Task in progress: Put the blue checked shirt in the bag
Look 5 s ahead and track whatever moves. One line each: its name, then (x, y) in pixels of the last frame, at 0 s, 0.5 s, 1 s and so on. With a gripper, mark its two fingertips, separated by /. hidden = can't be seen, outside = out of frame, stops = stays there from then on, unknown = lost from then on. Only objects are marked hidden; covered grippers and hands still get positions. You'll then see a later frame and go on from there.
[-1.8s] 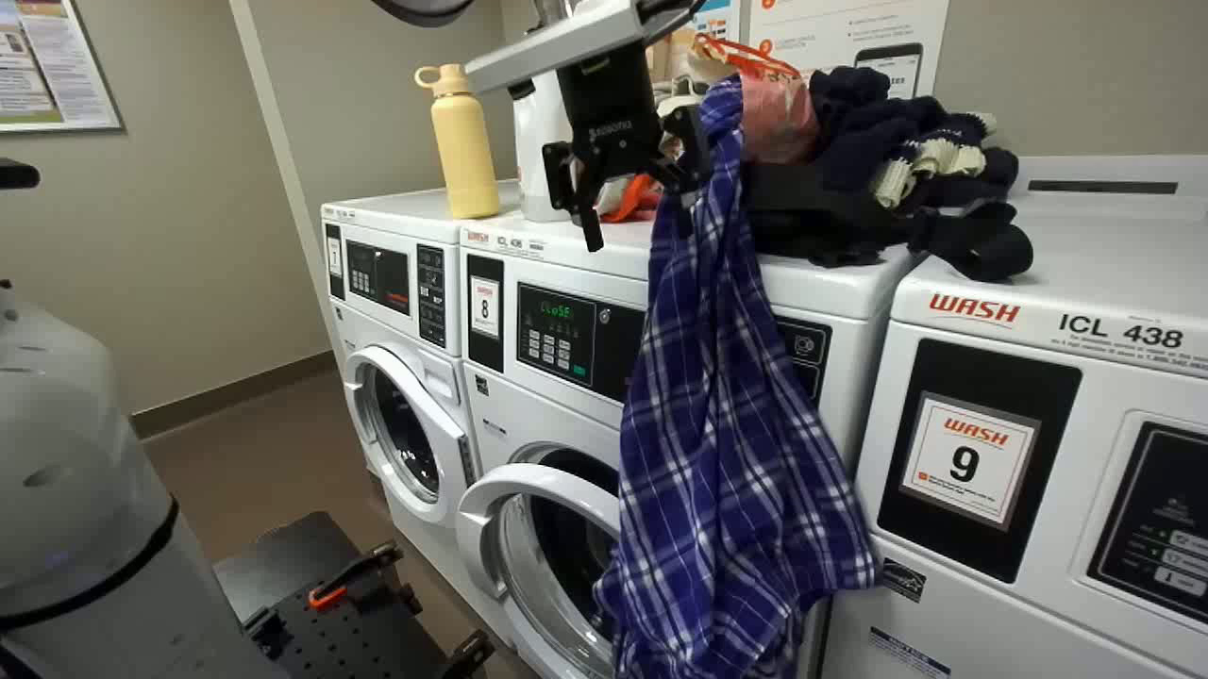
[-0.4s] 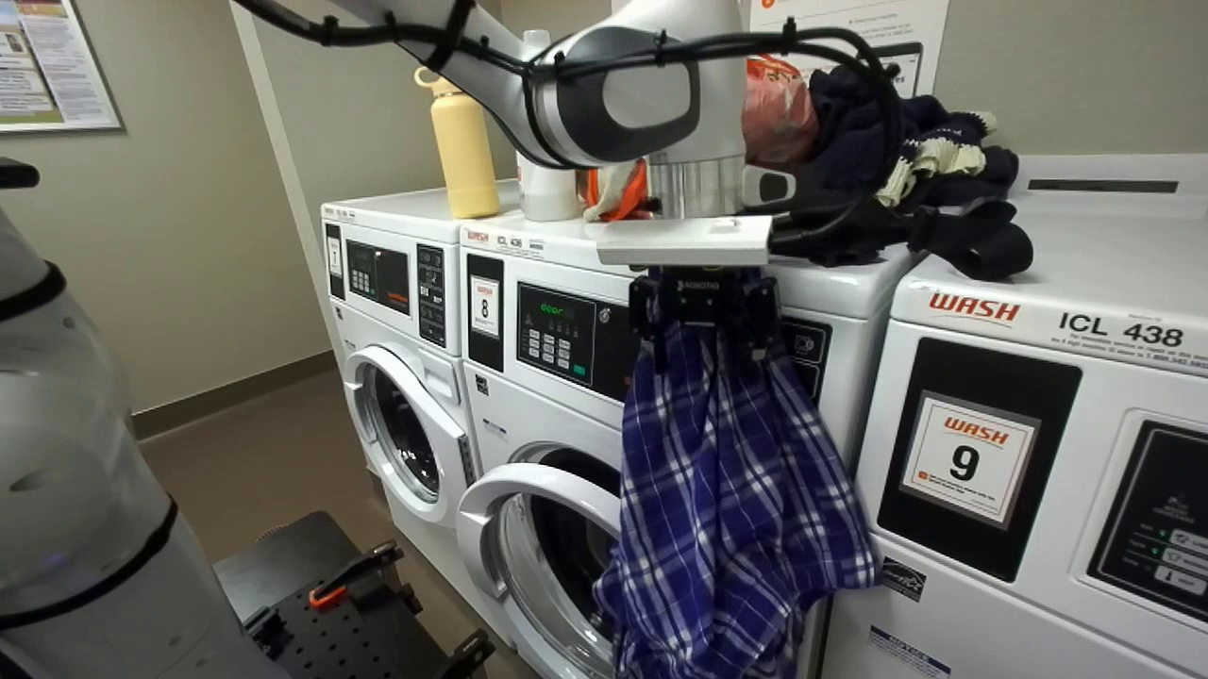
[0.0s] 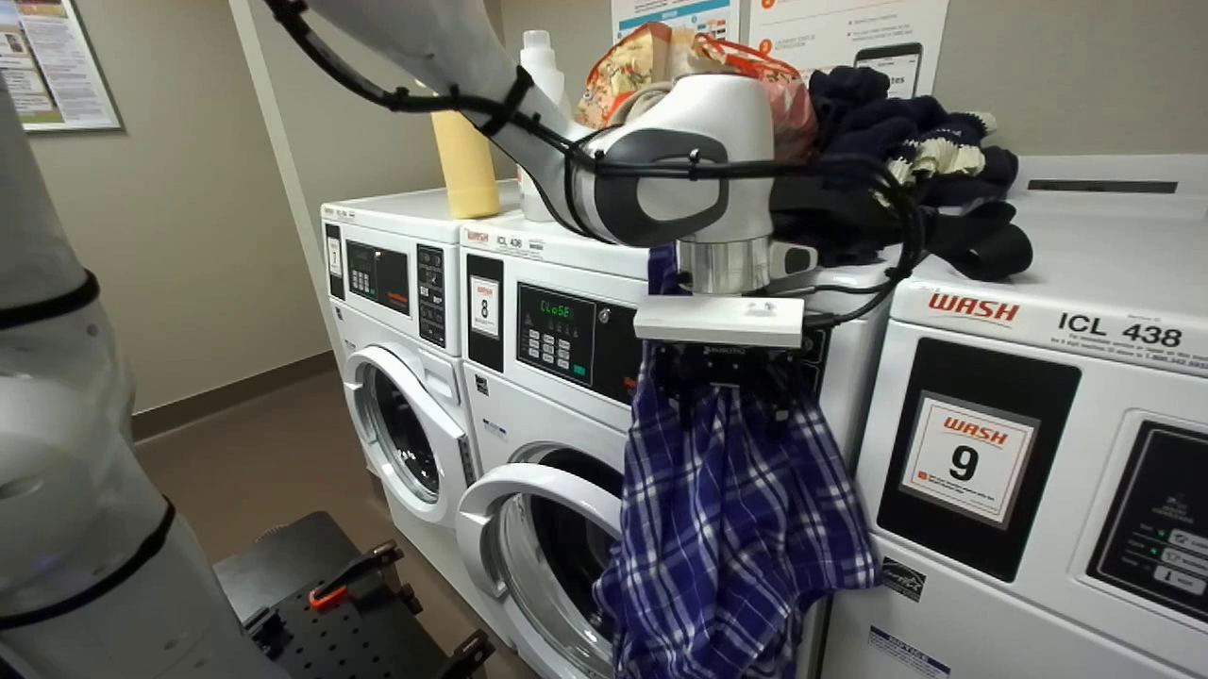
blue checked garment: (723, 456) (722, 460) (720, 462) (717, 454) (703, 424) (672, 366) (615, 264) (602, 226) (593, 191) (598, 175) (599, 175)
gripper: (769, 435)/(689, 426) (760, 441)/(701, 430) (735, 439)/(724, 436) (711, 437)/(709, 436) (705, 363)/(702, 363) (671, 140)/(668, 141) outside outside outside outside outside

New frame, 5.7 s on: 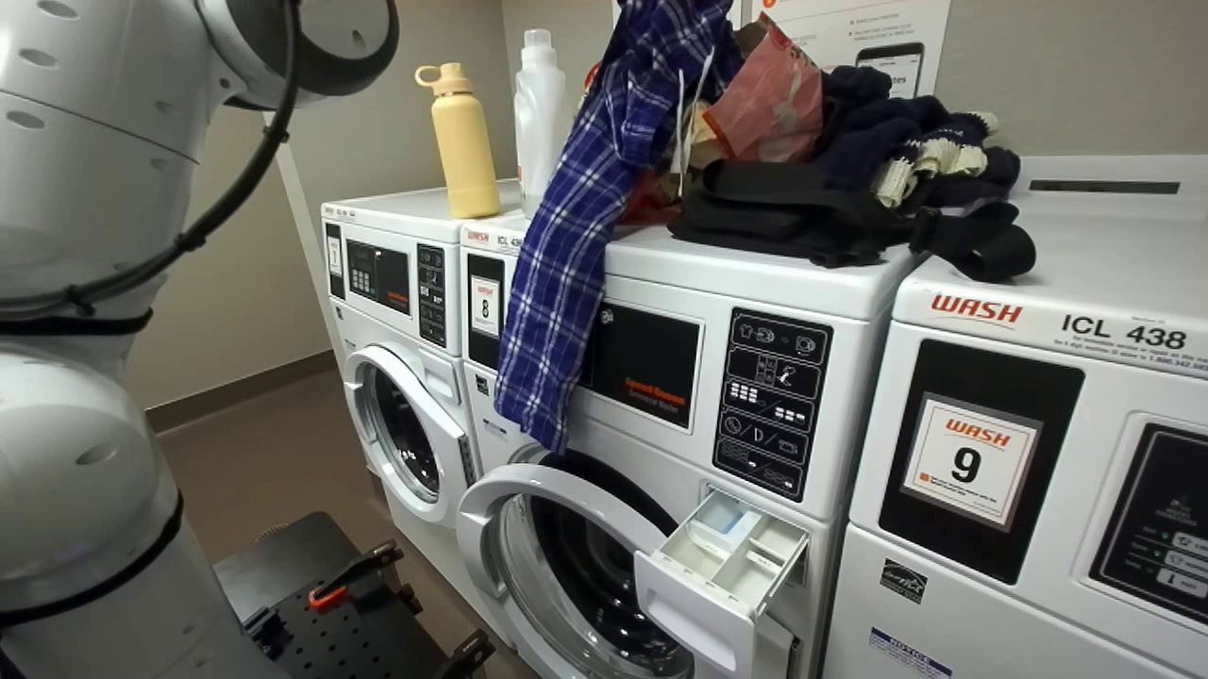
blue checked garment: (600, 175) (598, 169) (587, 160) (584, 153) (586, 155) (588, 159) stops
gripper: outside outside outside outside outside outside outside (786, 7)/(784, 9) (800, 26)/(798, 28) outside/(773, 27) outside

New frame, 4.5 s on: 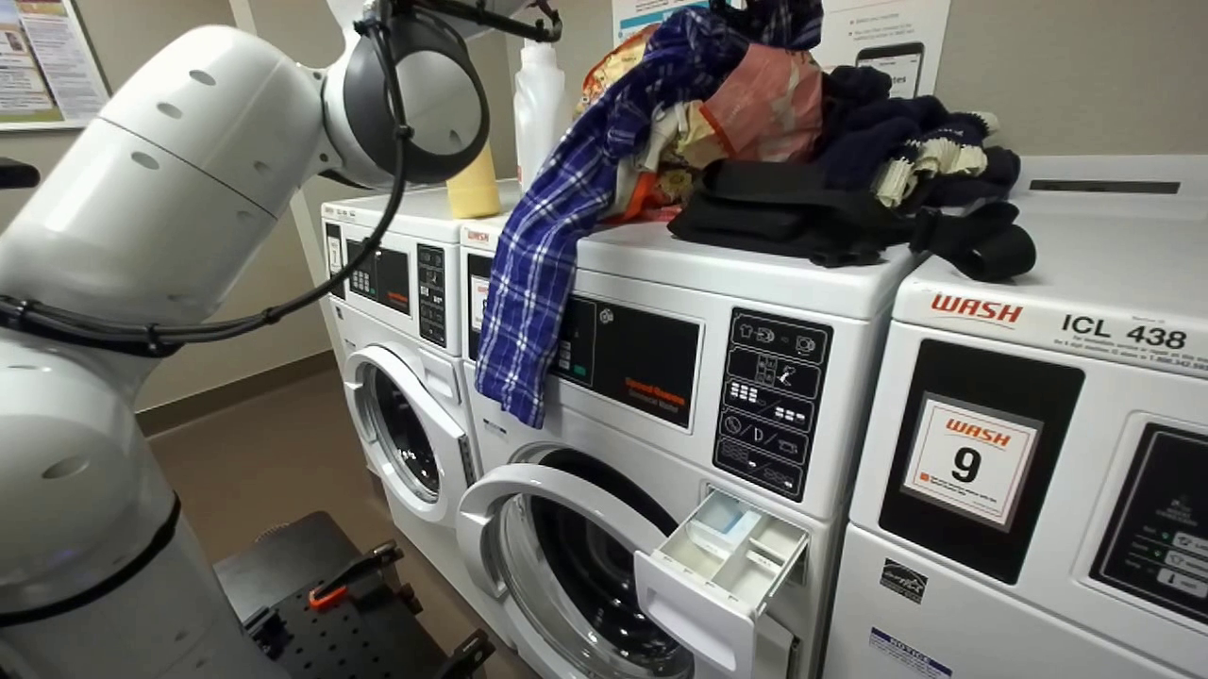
gripper: (806, 2)/(775, 30) outside outside outside outside (629, 11)/(559, 11) (601, 51)/(533, 41) (599, 97)/(533, 81) (588, 141)/(527, 121) (590, 178)/(534, 159) (621, 200)/(571, 188)

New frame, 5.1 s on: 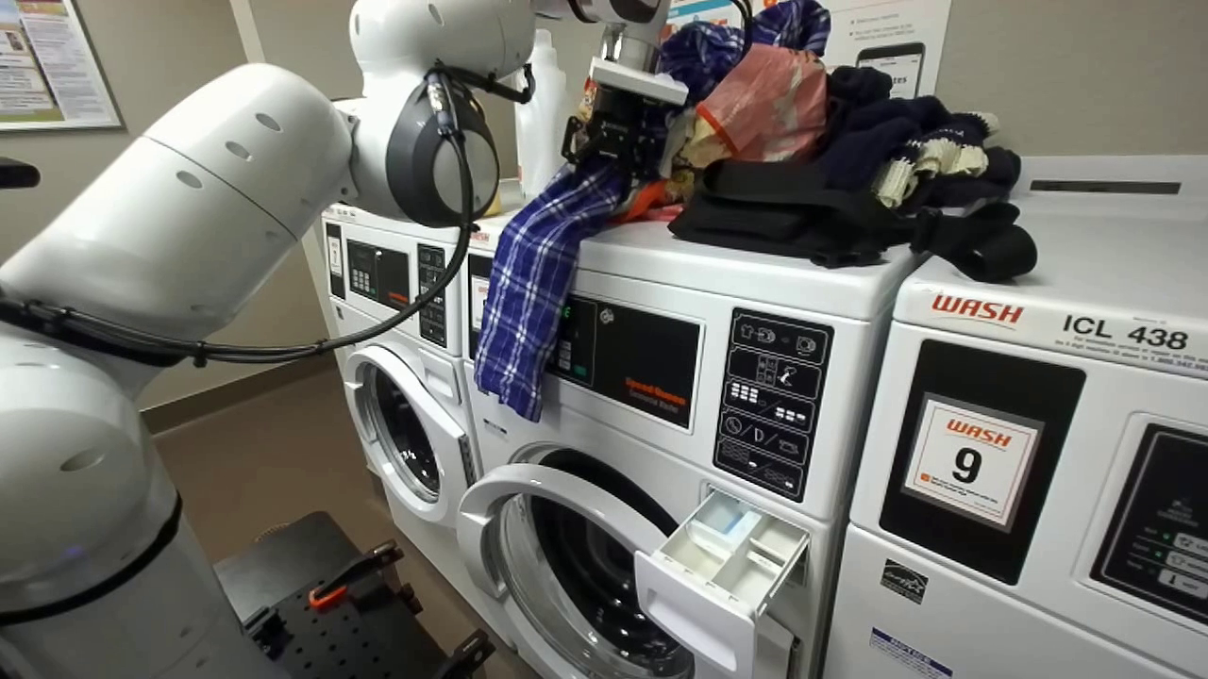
blue checked garment: (600, 183) (602, 185) (602, 185) (607, 167) (614, 121) (628, 100) (642, 82) (661, 69) (666, 68) (672, 73) (674, 77)
gripper: (622, 201)/(575, 191) (618, 204)/(600, 201) (607, 201)/(604, 201) (614, 153)/(610, 153) (608, 35)/(604, 35) outside outside outside outside outside (744, 21)/(741, 23)

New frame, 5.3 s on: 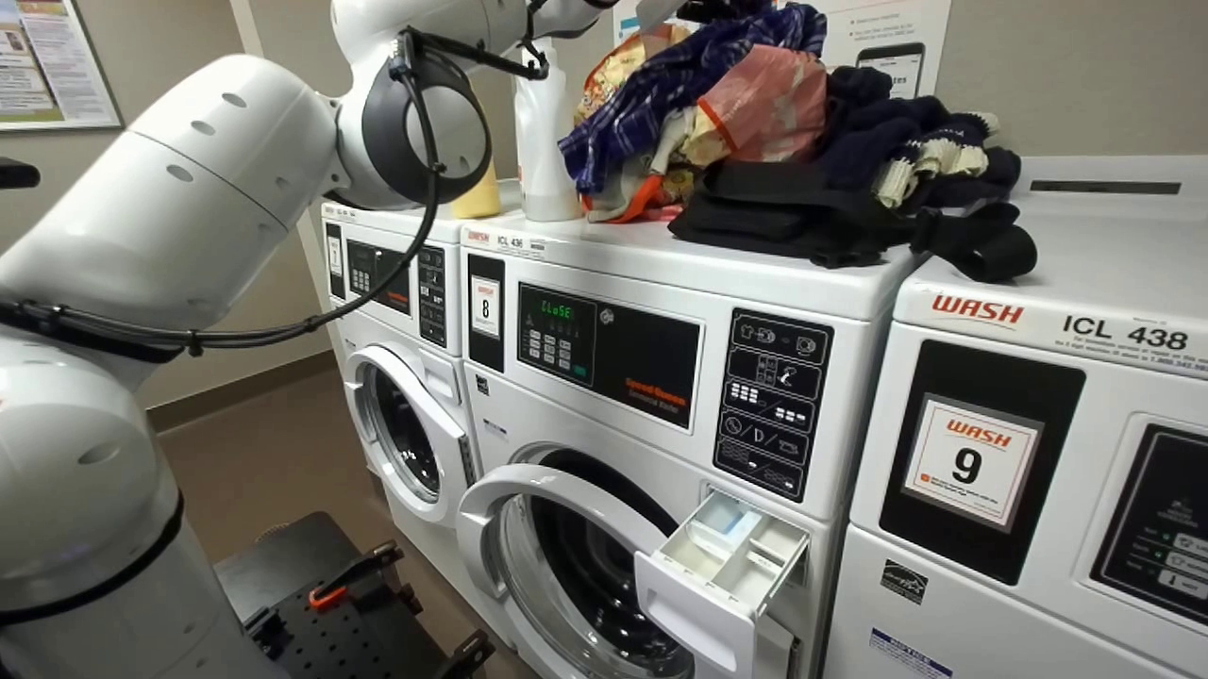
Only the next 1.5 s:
gripper: (753, 9)/(739, 20) outside outside outside

